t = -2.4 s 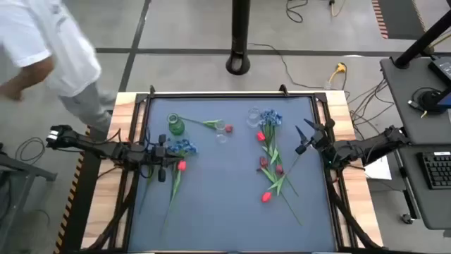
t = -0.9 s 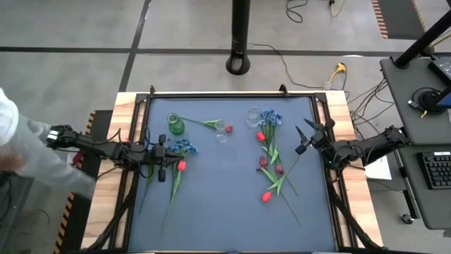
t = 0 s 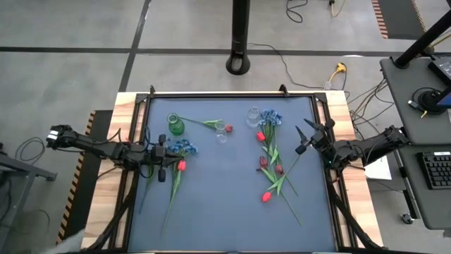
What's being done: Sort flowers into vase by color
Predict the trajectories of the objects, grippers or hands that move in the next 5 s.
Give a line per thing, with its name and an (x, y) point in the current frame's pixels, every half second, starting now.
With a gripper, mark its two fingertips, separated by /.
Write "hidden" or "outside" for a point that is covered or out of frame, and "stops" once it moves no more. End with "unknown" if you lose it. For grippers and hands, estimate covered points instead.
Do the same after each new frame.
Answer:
robot's left gripper: (183, 158)/(183, 158) (183, 158)/(183, 158) (182, 151)/(182, 151) (172, 150)/(172, 150) (200, 160)/(200, 160) (192, 174)/(192, 174) (181, 163)/(181, 163) (176, 158)/(176, 158) stops
robot's right gripper: (293, 128)/(300, 121) (294, 128)/(299, 121) (283, 154)/(284, 144) (289, 152)/(287, 143) (280, 156)/(282, 149) (273, 155)/(276, 149) (260, 168)/(265, 163) (259, 177)/(265, 170) (264, 168)/(270, 161) (262, 169)/(271, 161) (264, 174)/(272, 167)

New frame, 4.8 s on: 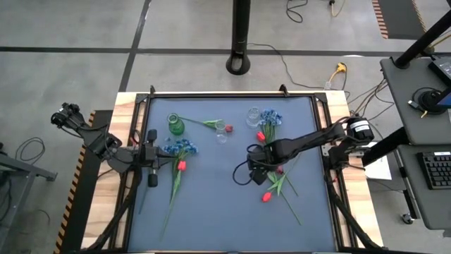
dark red tulip: (275, 181) (275, 181) (276, 181) (269, 169) (258, 159) (252, 156) (246, 140) (236, 114) (223, 103) stops
bright red tulip: (278, 183) (278, 183) (279, 182) (275, 173) (267, 164) (265, 170) (265, 174) stops
robot's left gripper: (178, 158)/(178, 158) (178, 158)/(178, 158) (178, 158)/(178, 158) (181, 160)/(181, 160) (193, 163)/(193, 163) (191, 184)/(191, 184) (186, 162)/(186, 162) (176, 140)/(176, 140) stops
robot's right gripper: (261, 173)/(269, 165) (264, 175)/(270, 169) (266, 173)/(266, 172) (262, 166)/(262, 166) (247, 152)/(247, 152) (245, 154)/(245, 154) (241, 137)/(241, 137) (238, 105)/(238, 105) (218, 98)/(218, 97) stops

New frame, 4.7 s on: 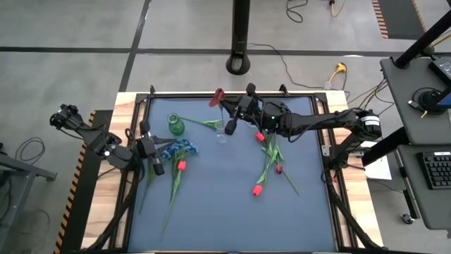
robot's left gripper: (177, 140)/(177, 140) (177, 141)/(177, 141) (177, 141)/(177, 141) (177, 141)/(177, 141) (178, 141)/(178, 141) (183, 150)/(183, 150) (182, 167)/(182, 167) (171, 173)/(172, 173) (170, 169)/(175, 171) (171, 169)/(177, 172) (174, 170)/(175, 171)
robot's right gripper: (218, 99)/(218, 98) (217, 102)/(219, 99) (217, 106)/(222, 97) (221, 113)/(229, 100) (223, 113)/(230, 99) (223, 124)/(229, 109) (233, 131)/(238, 116) (236, 132)/(240, 117) stops

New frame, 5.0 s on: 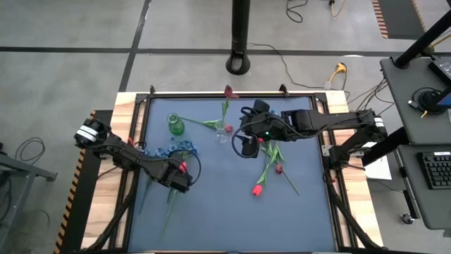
blue flower bunch: (180, 156) (181, 159) (180, 129) (180, 112) (175, 102) (171, 94) (170, 89) (169, 87) (171, 94) (173, 102) (175, 108)
robot's left gripper: (174, 170)/(175, 171) (173, 170)/(173, 170) (179, 145)/(179, 145) (167, 119)/(167, 119) (178, 119)/(178, 119) (166, 99)/(166, 99) (167, 99)/(167, 99) (170, 101)/(170, 101) (170, 102)/(172, 103) (167, 104)/(171, 106) (156, 106)/(160, 109)

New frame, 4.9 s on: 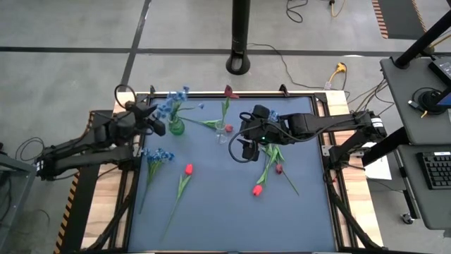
bright red tulip: (264, 174) (264, 174) (264, 174) (264, 174) (264, 174) (264, 174) (265, 174) (264, 174) (258, 171) (248, 153) (247, 114)
robot's left gripper: (158, 105)/(163, 108) (149, 109)/(154, 112) (143, 104)/(147, 107) (153, 102)/(156, 107) (163, 102)/(165, 109) (176, 108)/(177, 115) (185, 125)/(186, 133) (187, 150)/(188, 159) (194, 163)/(195, 172) (190, 179)/(191, 188) (188, 180)/(189, 187)
robot's right gripper: (238, 139)/(242, 124) (239, 139)/(242, 124) (257, 141)/(263, 128) (268, 164)/(269, 151) (267, 175)/(264, 164) (268, 174)/(265, 166) (269, 171)/(268, 169) (268, 171)/(268, 170) (264, 168)/(264, 168) (239, 158)/(239, 158) (241, 114)/(241, 114)

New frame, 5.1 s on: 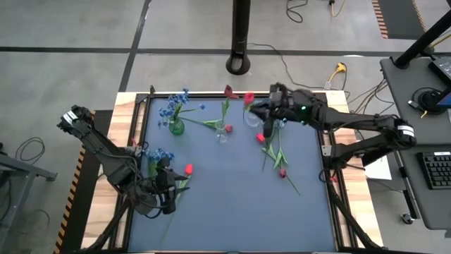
bright red tulip: (247, 106) (261, 88) (264, 85) (265, 85) (267, 85) (267, 86) (267, 87) (267, 89) (264, 93) (262, 99) (258, 103)
robot's right gripper: (246, 106)/(246, 106) (260, 87)/(260, 87) (260, 89)/(260, 89) (262, 88)/(262, 88) (263, 87)/(263, 87) (263, 90)/(263, 90) (264, 90)/(264, 90) (264, 93)/(264, 93) (261, 95)/(263, 93) (262, 99)/(266, 95) (264, 105)/(270, 98)

